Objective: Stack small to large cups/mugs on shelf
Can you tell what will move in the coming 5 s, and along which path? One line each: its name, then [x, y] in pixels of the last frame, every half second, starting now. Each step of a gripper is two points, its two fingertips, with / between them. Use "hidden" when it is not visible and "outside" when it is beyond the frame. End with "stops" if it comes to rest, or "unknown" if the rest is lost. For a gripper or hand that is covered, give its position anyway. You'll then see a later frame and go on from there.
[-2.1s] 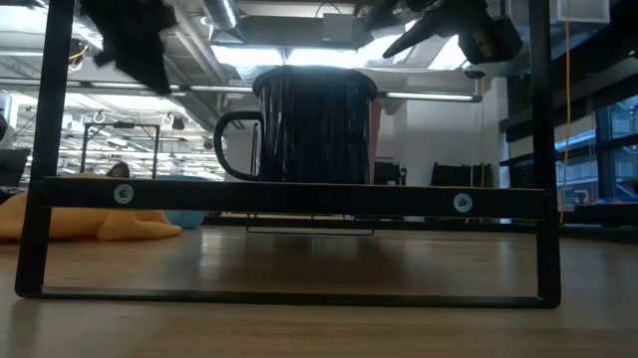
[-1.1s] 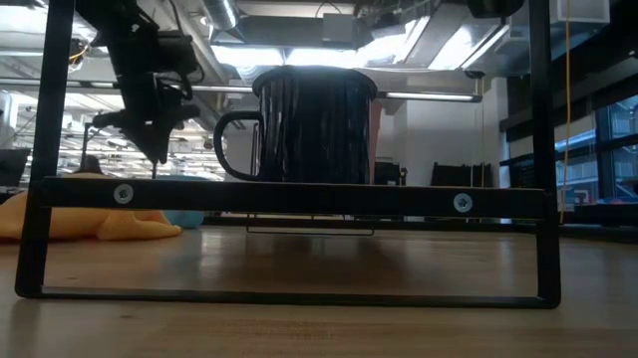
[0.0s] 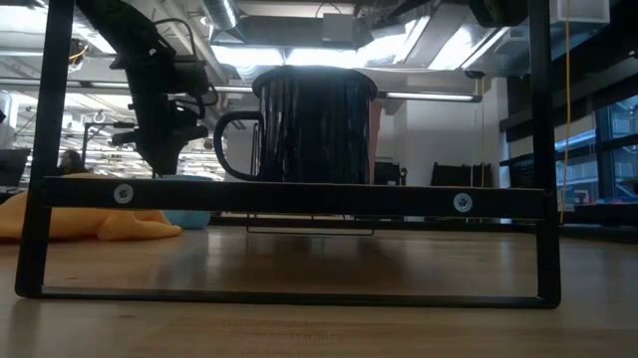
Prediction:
light blue mug: [186, 202] [181, 191] [158, 128] [110, 69] [53, 60] [14, 97] [5, 144] [3, 178] stops
robot's left gripper: [170, 181]/[173, 181] [175, 178]/[175, 178] [168, 114]/[168, 114] [117, 41]/[117, 41] [98, 52]/[98, 52] [30, 72]/[30, 72] [27, 109]/[26, 109] [65, 122]/[46, 115] [19, 84]/[14, 72] outside outside
robot's right gripper: outside/[386, 17] outside/[387, 16] [372, 4]/[389, 27] [371, 11]/[388, 33] [371, 10]/[389, 32] [376, 12]/[394, 34] [379, 12]/[398, 34] [381, 10]/[400, 33] [381, 10]/[400, 33] [398, 20]/[416, 43] [411, 35]/[427, 55]

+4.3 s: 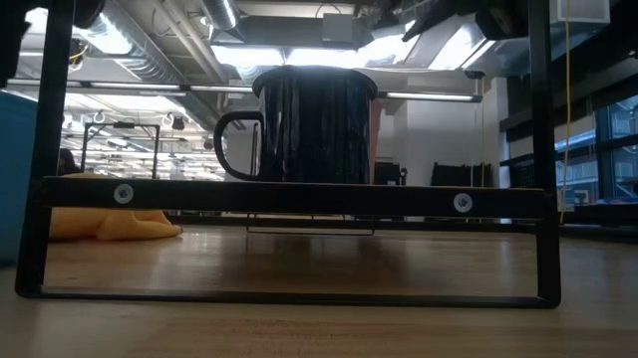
light blue mug: [2, 179] [2, 179] [3, 171] [4, 162] [20, 114] [103, 45] [188, 8] [246, 5] [288, 23] [292, 41] [288, 48]
robot's left gripper: outside outside outside outside outside [61, 35]/[61, 34] outside outside [222, 33]/[222, 33] [230, 49]/[230, 49] [235, 48]/[235, 48]
robot's right gripper: [384, 14]/[402, 37] [411, 34]/[428, 55] [411, 36]/[427, 56] [411, 37]/[427, 57] [413, 38]/[429, 58] [413, 38]/[429, 58] [414, 39]/[429, 59] [421, 46]/[435, 64] [416, 34]/[428, 51] [427, 1]/[438, 17] [437, 19]/[447, 32]

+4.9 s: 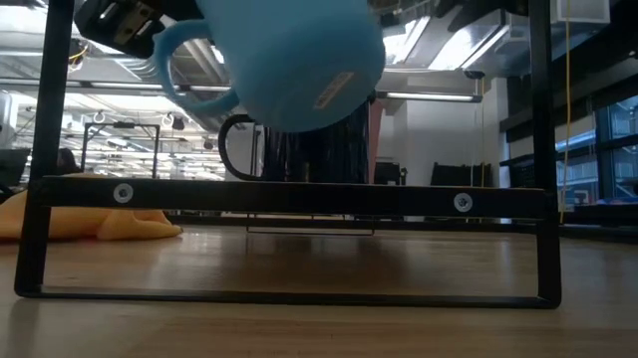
light blue mug: [285, 47] [301, 51] [306, 61] [305, 68] [307, 86] [307, 86] [319, 86] stops
robot's left gripper: [231, 53]/[231, 53] [250, 61]/[251, 61] [253, 56]/[253, 56] [247, 58]/[248, 57] [249, 86]/[251, 85] [255, 79]/[267, 72] [264, 70]/[278, 61] [265, 11]/[276, 1] outside outside outside
robot's right gripper: [438, 17]/[449, 30] [436, 21]/[447, 33] [437, 19]/[447, 32] [439, 21]/[449, 33] [446, 27]/[456, 39] [449, 30]/[459, 41] [452, 32]/[462, 43] [451, 31]/[461, 42] [466, 8]/[475, 26] outside outside

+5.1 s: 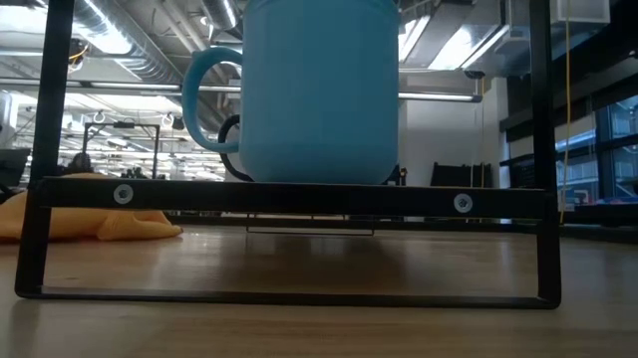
robot's left gripper: outside outside [146, 9]/[143, 2] [152, 60]/[150, 53] [152, 111]/[151, 104] [156, 105]/[156, 99] [152, 118]/[153, 114] [127, 108]/[123, 102] [149, 134]/[148, 131] stops
robot's right gripper: outside outside outside [491, 10]/[482, 29] [491, 51]/[482, 67] [488, 55]/[483, 70] [494, 63]/[489, 77] stops

